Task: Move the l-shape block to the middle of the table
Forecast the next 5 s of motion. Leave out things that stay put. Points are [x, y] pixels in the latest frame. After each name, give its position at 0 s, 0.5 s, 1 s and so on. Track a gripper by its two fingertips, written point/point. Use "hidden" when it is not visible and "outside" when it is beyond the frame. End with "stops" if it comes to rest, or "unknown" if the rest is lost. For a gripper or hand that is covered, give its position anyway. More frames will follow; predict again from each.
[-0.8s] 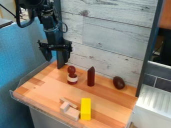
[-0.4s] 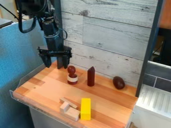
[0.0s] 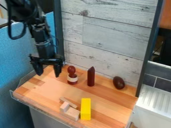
L-shaped wooden block: [69, 112] [69, 112] [69, 112] [69, 112] [69, 112] [69, 112] [69, 112] [69, 102] [70, 86] [84, 86] [89, 90]
black robot gripper: [40, 75]/[57, 77] [35, 89]/[50, 93] [39, 95]/[54, 101] [46, 100]/[61, 107] [51, 104]/[66, 111] [55, 106]/[69, 113] [60, 106]/[67, 111] [59, 96]/[66, 100] [60, 81]/[67, 85] [73, 82]/[81, 84] [77, 83]/[87, 84]

